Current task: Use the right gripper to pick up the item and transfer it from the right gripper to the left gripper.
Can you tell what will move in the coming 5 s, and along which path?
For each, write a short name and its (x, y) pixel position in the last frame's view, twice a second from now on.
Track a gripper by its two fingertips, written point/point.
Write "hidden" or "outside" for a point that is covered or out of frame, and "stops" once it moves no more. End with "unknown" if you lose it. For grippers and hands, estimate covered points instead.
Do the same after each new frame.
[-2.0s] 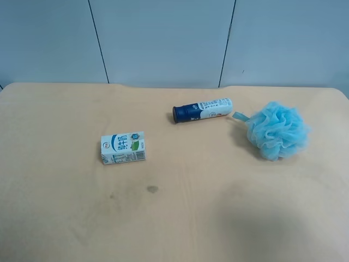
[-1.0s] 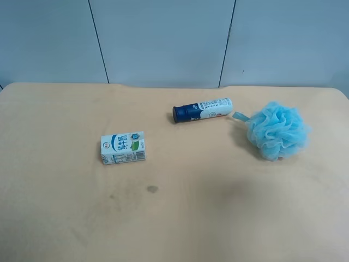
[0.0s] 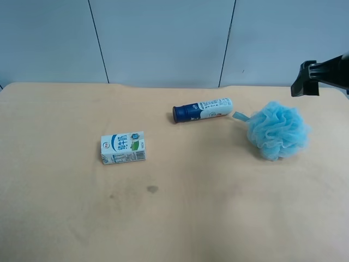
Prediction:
blue mesh bath sponge: (278, 131) (278, 131) (278, 131) (277, 131) (276, 131) (275, 131) (274, 131) (270, 126) (240, 103) (217, 84) (210, 78)
right gripper: (293, 93)/(348, 92) (279, 106)/(327, 103) (268, 120)/(313, 116) (270, 121)/(300, 120) (273, 123)/(287, 124) (274, 123)/(280, 126) (274, 122)/(279, 125) (272, 116)/(278, 119) (249, 92)/(254, 95) (231, 72)/(235, 76) (226, 65)/(229, 69)

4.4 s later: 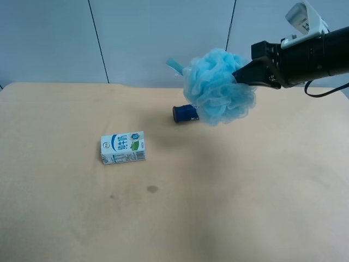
blue mesh bath sponge: (219, 86) (212, 80) (205, 74) (196, 62) (189, 50) (189, 49) (191, 48) (196, 48) stops
left gripper: outside outside outside (39, 87)/(24, 103) (78, 49)/(64, 71) (111, 45)/(96, 65) (163, 50)/(136, 63) (199, 51)/(165, 61) (207, 51)/(178, 59) (199, 52)/(183, 57) (192, 52)/(187, 55)
right gripper: (233, 74)/(236, 78) (228, 67)/(231, 71) (222, 60)/(225, 63) (218, 50)/(219, 51) (216, 41)/(215, 37) (216, 38)/(214, 35) (215, 36)/(214, 33) (214, 36)/(212, 32) (214, 35)/(212, 32) stops

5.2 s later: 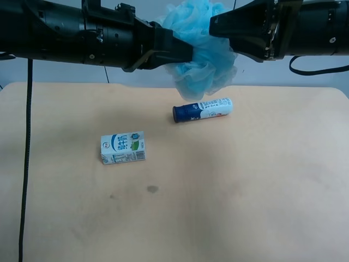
blue mesh bath sponge: (198, 48) (203, 47) (205, 47) (206, 47) (206, 47) (205, 44) (205, 39) (159, 29) (98, 16) (49, 40) (61, 79)
left gripper: (192, 54)/(187, 56) (195, 54)/(189, 56) (195, 54)/(189, 56) (195, 54)/(189, 56) (195, 54)/(189, 56) (193, 50)/(188, 53) (192, 46)/(186, 48) (146, 32)/(142, 35) (87, 15)/(83, 18) (44, 39)/(43, 45) (59, 72)/(56, 80)
right gripper: (227, 43)/(210, 26) (253, 17)/(236, 7) (330, 50)/(308, 35) (348, 126)/(330, 112) (348, 179)/(332, 170) outside outside outside outside outside outside

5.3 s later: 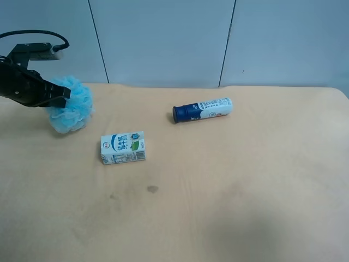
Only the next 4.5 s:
left gripper: (70, 94)/(66, 102) (70, 93)/(65, 102) (63, 83)/(47, 87) (56, 72)/(28, 72) (40, 67)/(8, 64) outside outside outside outside outside

